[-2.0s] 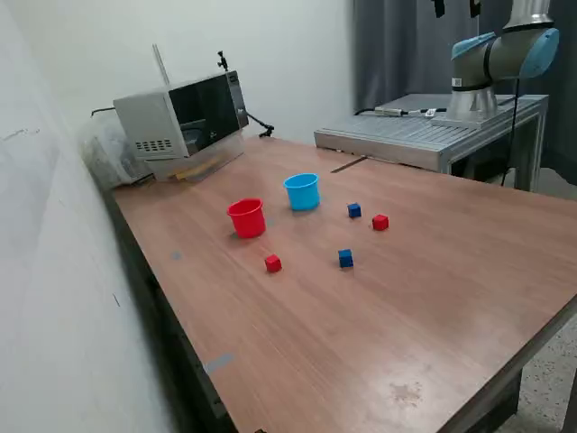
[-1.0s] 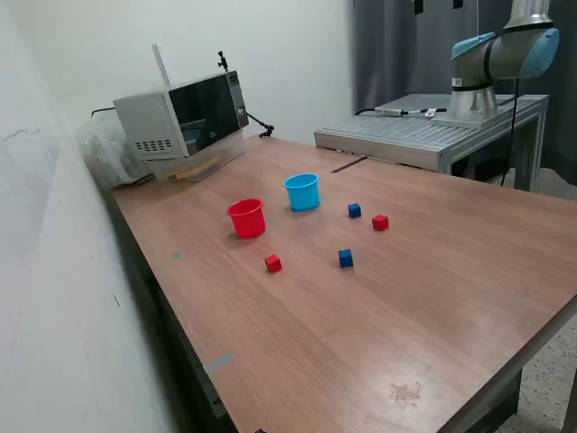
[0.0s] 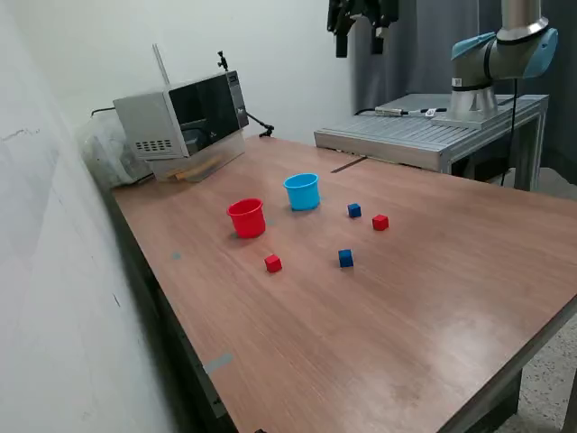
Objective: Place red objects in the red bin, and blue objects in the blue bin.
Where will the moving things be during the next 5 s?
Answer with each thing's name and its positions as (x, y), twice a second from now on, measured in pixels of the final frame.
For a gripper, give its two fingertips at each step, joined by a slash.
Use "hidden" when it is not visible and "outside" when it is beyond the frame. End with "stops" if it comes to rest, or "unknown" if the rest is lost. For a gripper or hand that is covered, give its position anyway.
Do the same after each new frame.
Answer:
red cube: (273, 263) (273, 263) (273, 263) (273, 263) (273, 263) (273, 263) (271, 255) (268, 242) (258, 195) hidden hidden
gripper: (343, 58)/(376, 55) (313, 167)/(340, 176) (268, 214)/(287, 229) (259, 233)/(282, 247) (257, 243)/(280, 258) (257, 249)/(280, 263) (268, 263)/(268, 263) (268, 252)/(268, 252) (263, 181)/(263, 181) (242, 176)/(242, 176) (243, 195)/(243, 195)

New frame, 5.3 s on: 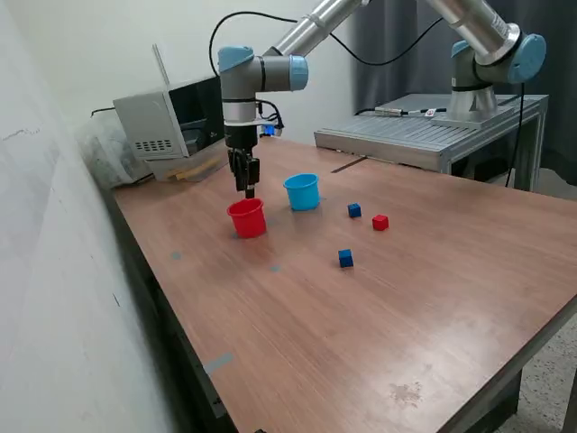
gripper: (245, 196)/(245, 196) (247, 144)/(263, 151) (310, 82)/(335, 81) (346, 91)/(372, 89) (341, 209)/(362, 224) (347, 252)/(367, 272) (340, 251)/(358, 272) (347, 262)/(347, 262) (343, 237)/(343, 237) (349, 230)/(349, 230) (342, 226)/(355, 236)

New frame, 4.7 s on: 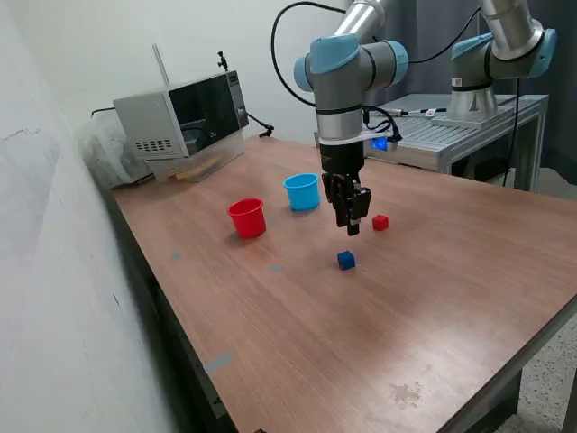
blue cube: (346, 260) (346, 260) (346, 260) (346, 260) (346, 260) (346, 260) (346, 260) (346, 260) (346, 260) (342, 234) (335, 190)
gripper: (349, 231)/(349, 231) (336, 224)/(359, 241) (337, 236)/(359, 254) (338, 239)/(360, 257) (350, 254)/(350, 254) (349, 253)/(349, 253) (338, 239)/(360, 257) (339, 244)/(361, 263) (351, 261)/(351, 261) (349, 249)/(349, 249) (341, 193)/(341, 193)

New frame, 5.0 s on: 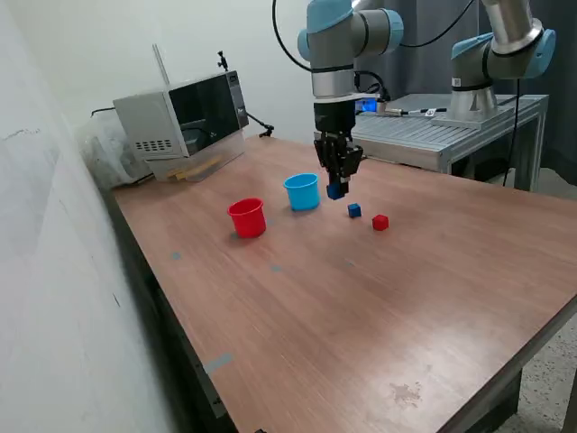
blue cube: (335, 190) (315, 170) (306, 167) (298, 164) hidden hidden hidden hidden hidden hidden hidden
gripper: (341, 193)/(341, 193) (319, 171)/(319, 171) (305, 166)/(305, 166) (301, 166)/(301, 166) (300, 160)/(303, 166) (302, 139)/(316, 147) (332, 140)/(354, 147) (343, 165)/(360, 175) (347, 184)/(363, 196) (349, 193)/(364, 205) (349, 197)/(364, 210)

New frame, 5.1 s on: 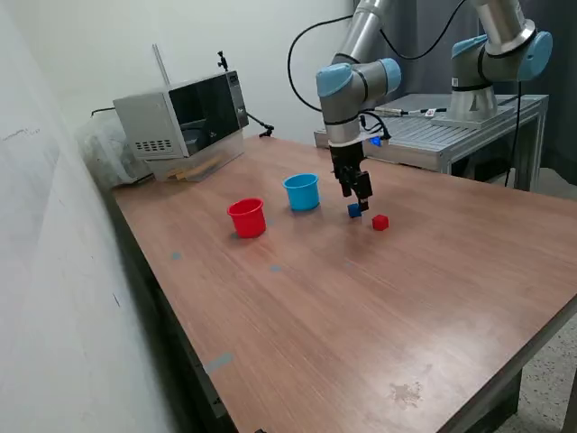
blue cube: (354, 210) (355, 210) (353, 208) (341, 190) (329, 175) hidden hidden hidden hidden hidden hidden
gripper: (349, 197)/(364, 210) (355, 206)/(361, 211) (358, 211)/(358, 211) (345, 188)/(345, 188) (325, 175)/(325, 175) (307, 171)/(307, 171) (307, 171)/(307, 171) (304, 153)/(312, 162) (342, 123)/(367, 127) (383, 134)/(419, 136) (384, 177)/(419, 182)

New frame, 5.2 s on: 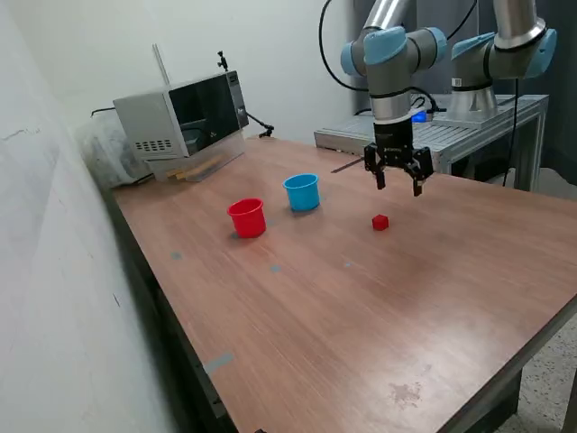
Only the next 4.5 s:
red cube: (380, 222) (380, 222) (380, 222) (380, 222) (380, 222) (377, 222) (369, 205) (339, 191) (295, 186) (252, 182)
gripper: (384, 189)/(418, 195) (371, 203)/(402, 211) (359, 207)/(388, 216) (362, 210)/(391, 218) (364, 212)/(394, 220) (380, 223)/(380, 223) (373, 214)/(373, 214) (351, 168)/(351, 168) (282, 168)/(282, 168) (254, 185)/(254, 185)

